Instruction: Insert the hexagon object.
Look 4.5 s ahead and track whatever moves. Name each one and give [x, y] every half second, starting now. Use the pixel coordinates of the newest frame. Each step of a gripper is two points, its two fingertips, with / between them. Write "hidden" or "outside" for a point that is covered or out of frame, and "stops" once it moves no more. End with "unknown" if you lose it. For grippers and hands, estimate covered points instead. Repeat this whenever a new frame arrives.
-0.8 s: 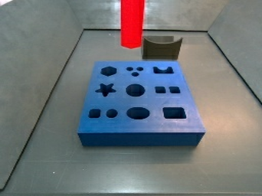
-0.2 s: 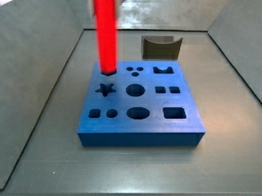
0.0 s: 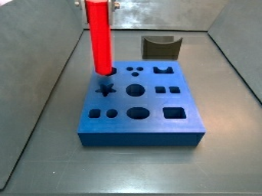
red hexagonal peg: [101, 36] [101, 38] [110, 41] [109, 39] [103, 39] [98, 40] [95, 40] [101, 39] [107, 39] [106, 47]
gripper: [109, 22]/[90, 21] [108, 26]/[90, 24] [118, 28]/[100, 28] [117, 26]/[99, 25] [114, 27]/[96, 26] [103, 27]/[85, 27] [101, 27]/[83, 27] [107, 26]/[90, 26] [116, 26]/[98, 26] [113, 35]/[95, 35]

